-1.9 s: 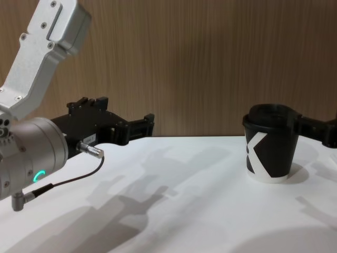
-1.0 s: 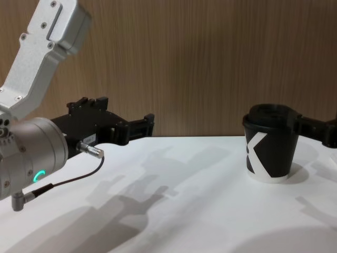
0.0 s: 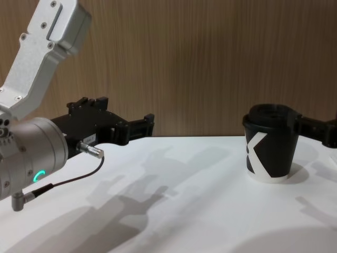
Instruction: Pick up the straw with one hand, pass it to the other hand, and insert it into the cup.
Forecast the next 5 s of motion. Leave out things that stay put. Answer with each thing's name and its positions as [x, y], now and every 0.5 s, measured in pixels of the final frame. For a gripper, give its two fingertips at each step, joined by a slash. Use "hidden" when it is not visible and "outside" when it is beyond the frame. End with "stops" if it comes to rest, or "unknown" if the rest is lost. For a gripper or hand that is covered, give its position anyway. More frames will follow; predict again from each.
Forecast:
white straw: [336, 160] [336, 160] [336, 160] [336, 160] [336, 160] [336, 160] [336, 160] [336, 160] hidden hidden [332, 177]
right gripper: [291, 119]/[336, 108] [299, 124]/[336, 113] [312, 137]/[336, 125] [326, 157]/[336, 145] [335, 178]/[336, 165] outside outside outside outside outside outside

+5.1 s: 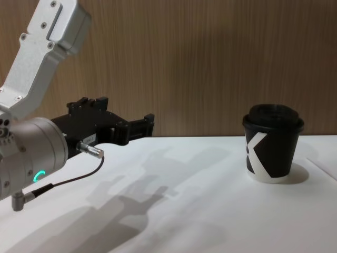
white straw: [332, 177] [333, 177] [332, 161] [336, 114] [336, 53] [326, 42] [316, 30] [307, 23] [301, 23] stops
left gripper: [104, 102]/[150, 119] [104, 102]/[150, 119] [104, 102]/[150, 119] [104, 102]/[150, 119] [104, 102]/[150, 119] [104, 102]/[150, 119] [104, 102]/[150, 119] [104, 102]/[150, 119] [104, 102]/[150, 119] [107, 99]/[153, 115] [114, 87]/[160, 99]
right gripper: outside outside outside outside outside outside outside [320, 29]/[327, 23] [308, 24]/[315, 17] [306, 23]/[313, 16] [304, 22]/[311, 15]

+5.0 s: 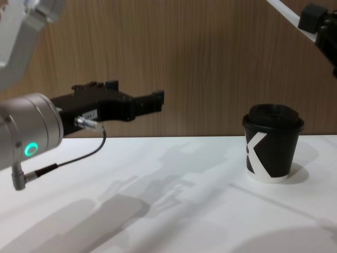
left gripper: [114, 86]/[160, 97] [137, 55]/[178, 53] [163, 17]/[206, 6] [179, 8]/[223, 0] [192, 3]/[239, 0] [206, 0]/[254, 0] [218, 0]/[269, 0] [228, 0]/[272, 0] [242, 0]/[264, 0] [252, 0]/[257, 0] [251, 0]/[256, 0]

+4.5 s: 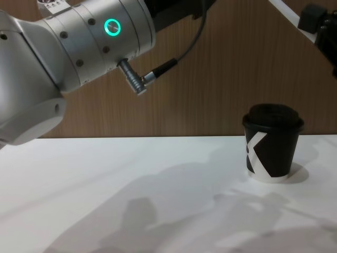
white straw: [299, 24] [295, 25] [291, 27] [277, 32] [260, 34] [261, 25] [269, 25] [272, 36] [274, 45] [273, 49] [271, 53]
left gripper: [252, 0]/[258, 0] [251, 0]/[256, 0] [250, 0]/[255, 0] [244, 0]/[251, 0] [237, 0]/[244, 0] [248, 0]/[255, 0] [260, 0]/[267, 0] [265, 1]/[273, 0] [268, 3]/[277, 1] [267, 7]/[276, 7] [266, 12]/[276, 12]
right gripper: [304, 22]/[311, 15] [299, 22]/[311, 11] [294, 23]/[311, 7] [283, 31]/[318, 3] [278, 36]/[323, 1] stops

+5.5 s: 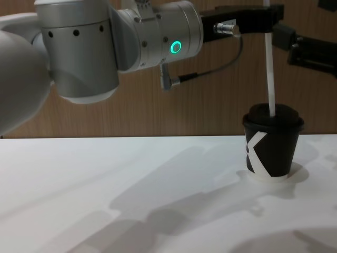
white straw: [269, 59] [269, 65] [271, 69] [273, 91] [274, 110] [274, 109] [271, 108] [274, 110] stops
black lidded paper cup: [272, 143] [271, 143] [271, 143] [271, 143] [271, 143] [272, 142] [278, 141] [282, 142] stops
left gripper: [266, 16]/[275, 17] [266, 25]/[276, 26] [267, 28]/[277, 30] [265, 26]/[292, 29] [258, 26]/[301, 32] [238, 35]/[282, 44] [223, 39]/[268, 46] [221, 30]/[267, 33] [227, 18]/[274, 18] [227, 28]/[274, 31] [227, 32]/[274, 36]
right gripper: [278, 36]/[323, 1] [278, 36]/[323, 1] [278, 36]/[323, 1] [278, 36]/[323, 1] [278, 33]/[323, 0] [279, 20]/[324, 0] outside outside [300, 0]/[336, 0] [286, 0]/[328, 0] [282, 0]/[325, 0]

